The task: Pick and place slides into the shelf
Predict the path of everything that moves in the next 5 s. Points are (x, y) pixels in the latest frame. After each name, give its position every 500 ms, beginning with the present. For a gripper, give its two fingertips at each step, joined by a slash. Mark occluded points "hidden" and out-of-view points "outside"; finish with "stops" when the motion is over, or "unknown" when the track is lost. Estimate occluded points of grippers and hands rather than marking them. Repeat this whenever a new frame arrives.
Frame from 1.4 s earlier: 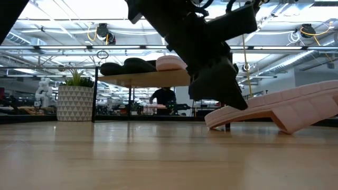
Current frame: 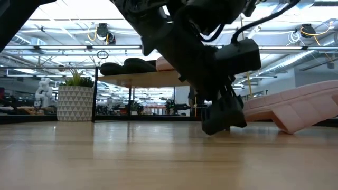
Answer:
pink slide sandal: (285, 107) (290, 81) (294, 56) hidden hidden hidden hidden hidden (209, 2) (209, 1) (206, 2)
robot's left gripper: (238, 108)/(242, 126) (234, 111)/(237, 118) (253, 97)/(255, 100) (250, 9)/(253, 8) outside outside outside outside outside outside outside
robot's right gripper: outside outside outside outside outside outside outside outside outside/(218, 6) outside/(217, 7) (216, 4)/(213, 10)

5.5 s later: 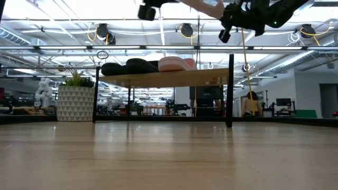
pink slide sandal: (200, 4) (206, 17) (210, 30) (210, 41) (209, 52) (209, 58) (206, 60) (208, 61) (209, 61) (211, 60) (212, 60)
robot's left gripper: (179, 3)/outside (139, 42)/(147, 32) (138, 44)/(145, 35) stops
robot's right gripper: (214, 10)/(214, 12) (218, 21)/(218, 23) (219, 40)/(219, 42) (223, 53)/(224, 54) (223, 56)/(223, 57) (220, 59)/(220, 60) (219, 64)/(219, 65) (221, 69)/(221, 70) (224, 66)/(224, 66) (223, 73)/(223, 74) (227, 77)/(228, 78)

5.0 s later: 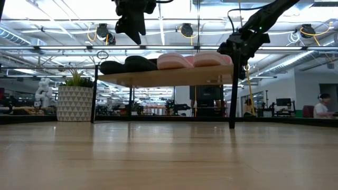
pink slide sandal: (212, 60) (212, 59) (212, 59) (212, 59) (212, 59) (212, 59) (211, 58) (210, 58) (208, 57) stops
pink slide sandal: (177, 62) (177, 61) (176, 61) (176, 61) (176, 61) (176, 61) (175, 61) (174, 61) (172, 60) stops
black slide sandal: (144, 64) (144, 64) (143, 64) (143, 64) (143, 64) (143, 64) (142, 64) (142, 64) (139, 63) stops
robot's left gripper: (140, 44)/(144, 36) (140, 44)/(144, 36) (140, 44)/(144, 36) (140, 44)/(143, 36) (140, 44)/(143, 36) (140, 44)/(143, 36) (140, 44)/(143, 36) (140, 44)/(144, 36) (141, 44)/(144, 36) (146, 41)/(148, 32) (185, 22)/(189, 17)
robot's right gripper: (227, 77)/(228, 78) (227, 76)/(227, 78) (225, 73)/(226, 78) (226, 73)/(228, 80) (225, 72)/(228, 79) (223, 65)/(226, 72) (226, 72)/(229, 77) (224, 72)/(227, 76) stops

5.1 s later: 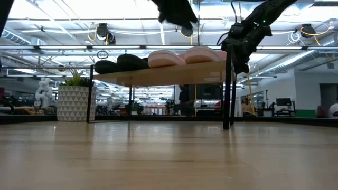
pink slide sandal: (206, 56) (206, 56) (206, 56) (206, 56) (207, 56) (208, 56) (208, 55) (209, 53) (209, 52) (207, 49) (205, 46)
pink slide sandal: (170, 59) (170, 59) (170, 59) (170, 59) (171, 59) (172, 59) (171, 59) (170, 58) (169, 58) (166, 57) (162, 56)
black slide sandal: (137, 63) (137, 63) (137, 63) (137, 63) (138, 63) (138, 63) (138, 63) (137, 62) (136, 62) (133, 62) (130, 61)
robot's left gripper: (192, 28)/(196, 24) (206, 44)/(212, 44) (207, 49)/(211, 53) (207, 51)/(210, 54) (209, 52)/(210, 54) (212, 55)/(212, 56) (213, 51)/(213, 51) (215, 49)/(215, 49) (216, 47)/(216, 47) (215, 46)/(215, 46) (212, 41)/(212, 41)
robot's right gripper: (223, 71)/(227, 76) (230, 70)/(233, 76) (233, 66)/(236, 71) (230, 64)/(234, 69) (226, 61)/(230, 67) (225, 61)/(229, 66) (223, 59)/(227, 64) (226, 60)/(231, 64) (225, 59)/(230, 64) (229, 60)/(234, 64) (229, 60)/(234, 64)

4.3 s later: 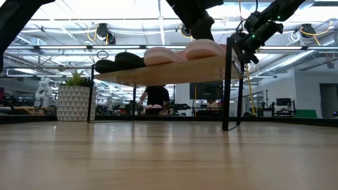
pink slide sandal: (208, 51) (206, 48) (204, 45) (203, 43) (202, 44) stops
pink slide sandal: (168, 57) (164, 56) (159, 56) (155, 55) (153, 55) stops
black slide sandal: (135, 62) (131, 62) (128, 61) (125, 61) (123, 61) stops
black slide sandal: (111, 66) (109, 66) (108, 66) (106, 66) stops
robot's left gripper: (215, 47)/(215, 47) (214, 45)/(214, 45) (211, 42)/(211, 42) (207, 41)/(207, 41) (204, 43)/(204, 43) (203, 41)/(204, 42) (184, 5)/(187, 8) outside outside outside outside
robot's right gripper: (227, 59)/(232, 64) (229, 60)/(234, 64) (229, 60)/(234, 64) (229, 60)/(234, 64) (229, 60)/(234, 64) (229, 61)/(234, 65) (229, 60)/(234, 65) (232, 37)/(237, 42) outside outside outside

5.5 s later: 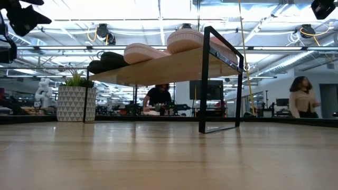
robot's left gripper: (52, 22)/(44, 5) (54, 5)/outside (58, 5)/outside (58, 5)/outside (58, 18)/(50, 3) (59, 42)/(57, 32) (61, 46)/(58, 31) (77, 74)/(73, 62) (83, 80)/(79, 71) (82, 83)/(79, 74) (82, 83)/(79, 74)
robot's right gripper: outside outside outside outside outside/(278, 13) (266, 45)/(265, 54) (264, 52)/(265, 60) (264, 52)/(264, 61) (261, 57)/(260, 64) (261, 75)/(267, 79) (260, 70)/(265, 74)

